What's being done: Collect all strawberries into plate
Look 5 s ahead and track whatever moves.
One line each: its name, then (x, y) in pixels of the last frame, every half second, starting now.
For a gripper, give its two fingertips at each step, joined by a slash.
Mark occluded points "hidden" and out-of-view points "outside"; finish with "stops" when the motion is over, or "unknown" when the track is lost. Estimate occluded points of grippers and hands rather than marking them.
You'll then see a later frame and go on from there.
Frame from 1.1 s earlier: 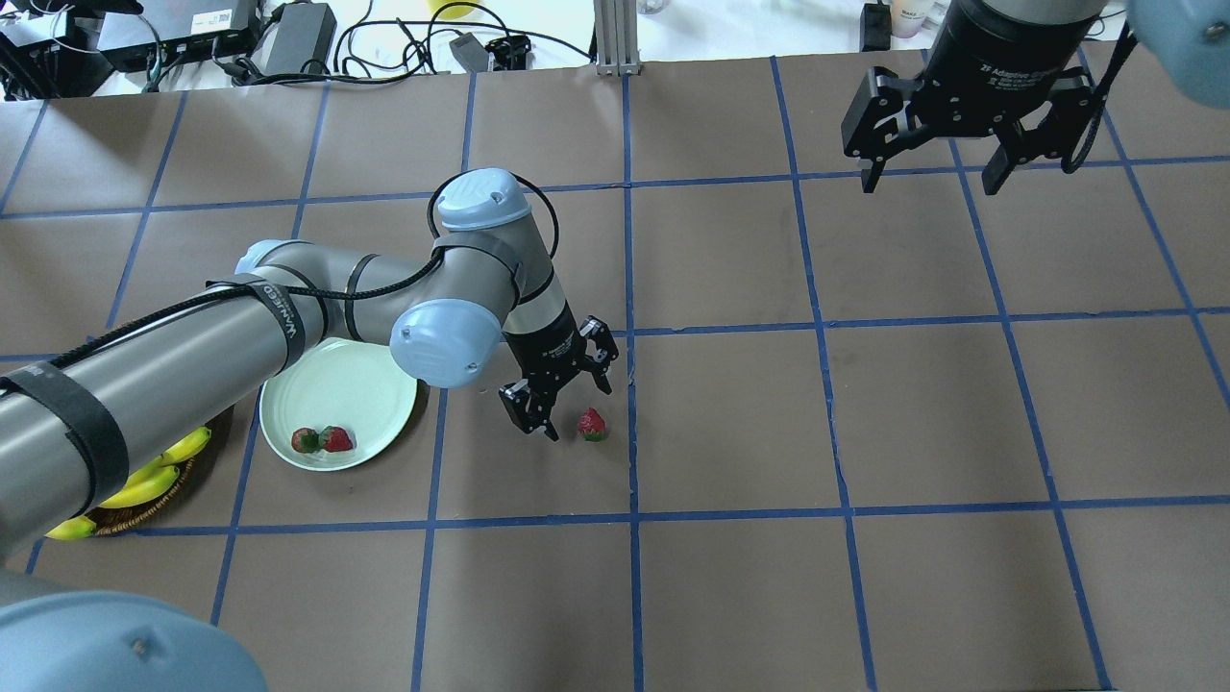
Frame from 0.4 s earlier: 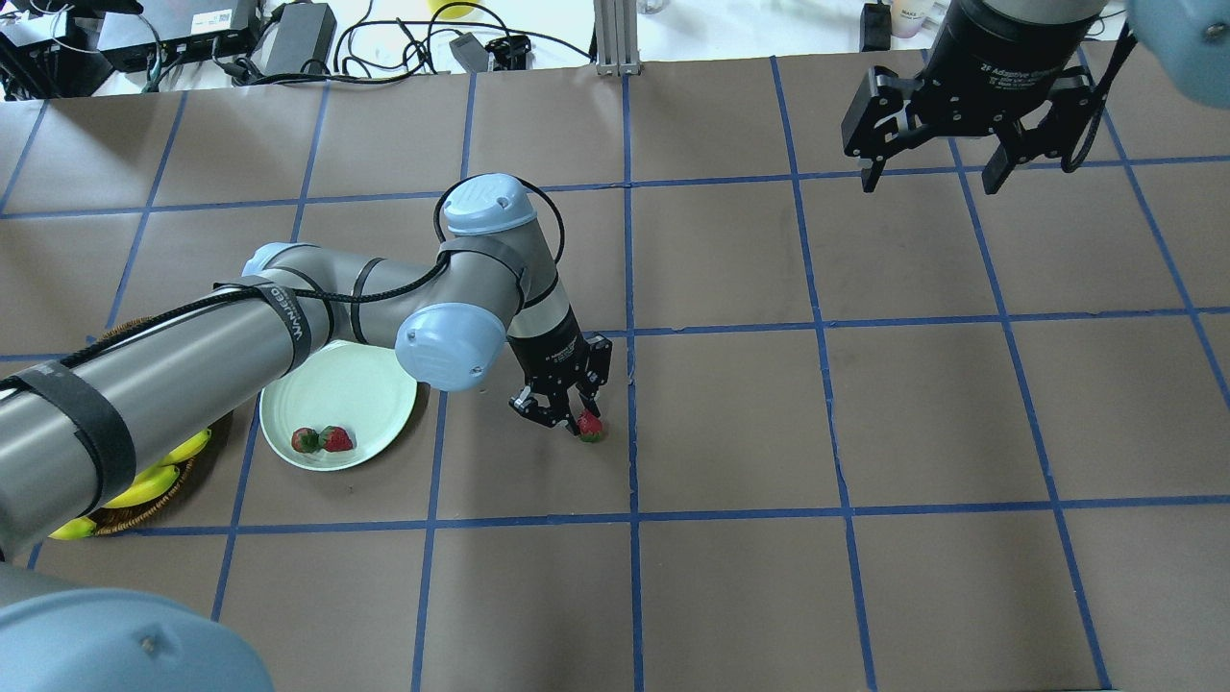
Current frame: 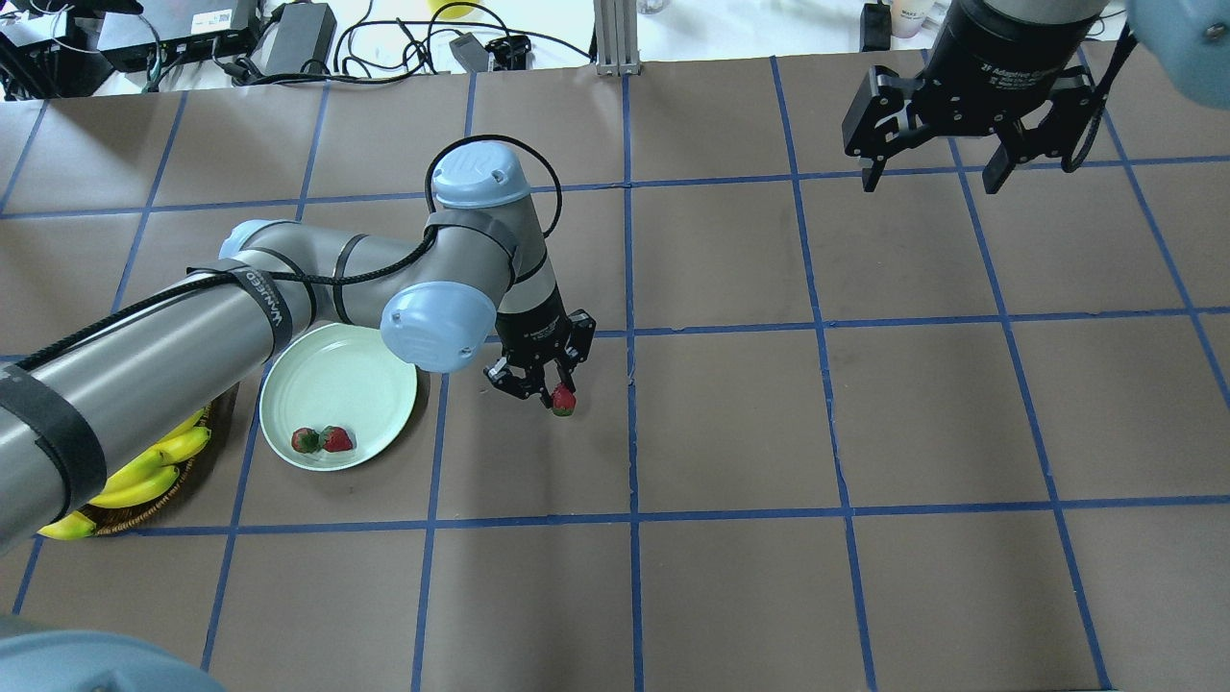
red strawberry: (563, 402) (493, 389) (419, 393) (361, 398) (345, 390) (350, 373) (362, 372) (376, 378) (390, 392) stops
robot's left gripper: (550, 405)/(569, 393) (487, 387)/(511, 381) (394, 386)/(419, 390) (346, 389)/(368, 397) (343, 381)/(363, 392) (352, 359)/(370, 371) (349, 349)/(365, 361) (333, 334)/(376, 365) (334, 302)/(404, 326) (297, 230)/(387, 232) (274, 224)/(373, 220)

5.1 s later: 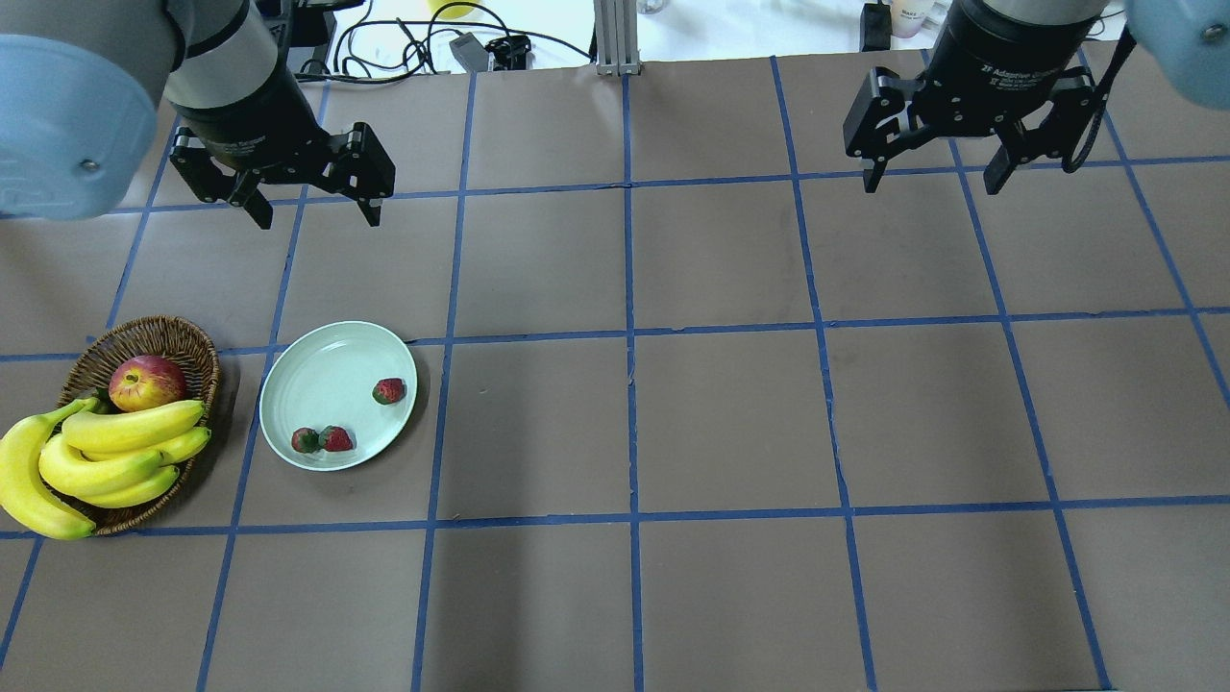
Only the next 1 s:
robot's left gripper: (269, 228)/(370, 224) (275, 258)/(377, 252) (280, 264)/(381, 259)
robot's right gripper: (872, 183)/(984, 185) (864, 173)/(973, 176) (858, 162)/(964, 165)

